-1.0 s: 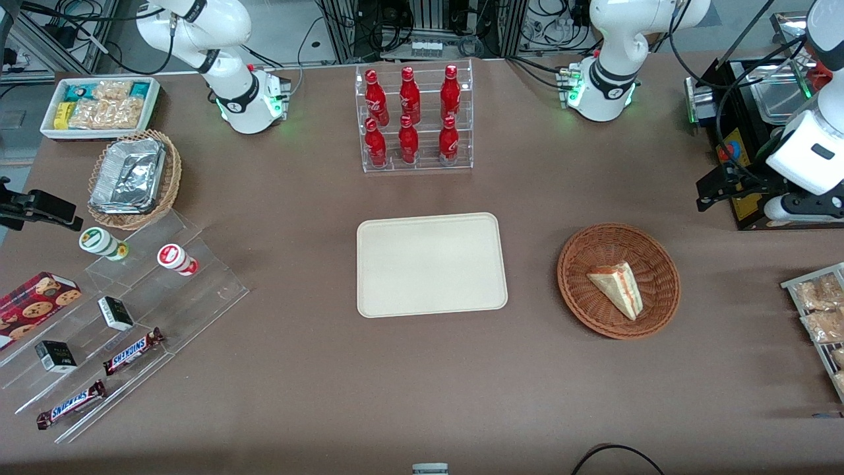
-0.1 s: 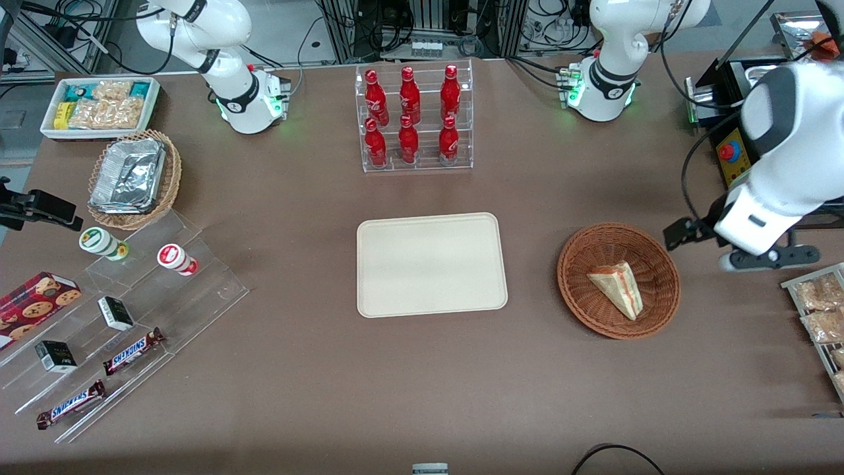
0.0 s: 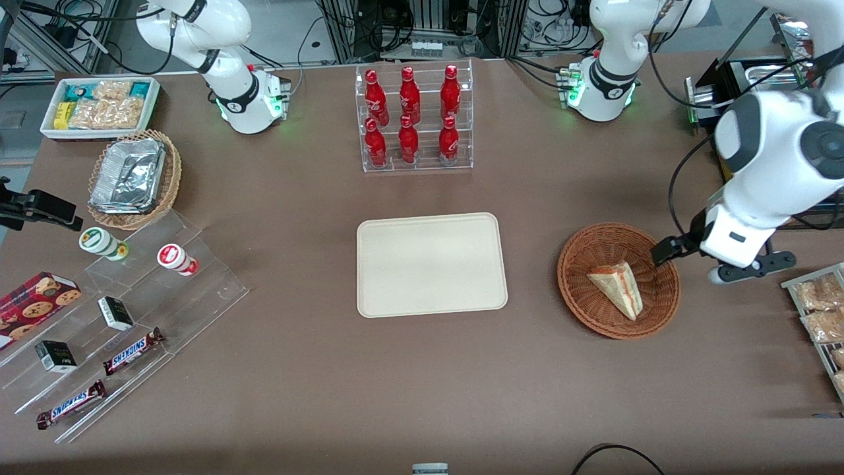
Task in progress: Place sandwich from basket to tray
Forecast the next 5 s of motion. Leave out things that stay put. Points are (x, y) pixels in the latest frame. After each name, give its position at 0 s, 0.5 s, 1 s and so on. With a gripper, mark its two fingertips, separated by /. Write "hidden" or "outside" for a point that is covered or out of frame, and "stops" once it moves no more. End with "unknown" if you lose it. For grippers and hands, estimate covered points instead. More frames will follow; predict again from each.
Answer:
triangular sandwich: (617, 288) (617, 288) (617, 288) (620, 288) (619, 288) (549, 277) (487, 274) (453, 278) (430, 279) (427, 272) (427, 272)
gripper: (657, 263)/(698, 252) (628, 275)/(655, 254) (609, 283)/(634, 262) (611, 288)/(623, 278) (628, 277)/(634, 272) (549, 260)/(557, 257) (465, 249)/(473, 248) (434, 260)/(441, 260) (431, 267)/(437, 267) (409, 257)/(436, 257) (414, 244)/(452, 241)

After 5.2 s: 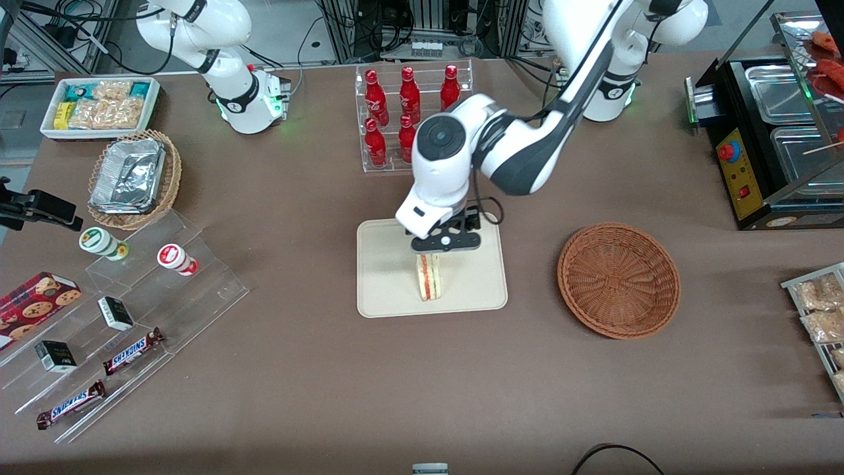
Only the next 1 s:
gripper: (424, 238)/(464, 234) (526, 229)/(573, 216) (633, 206)/(686, 196)

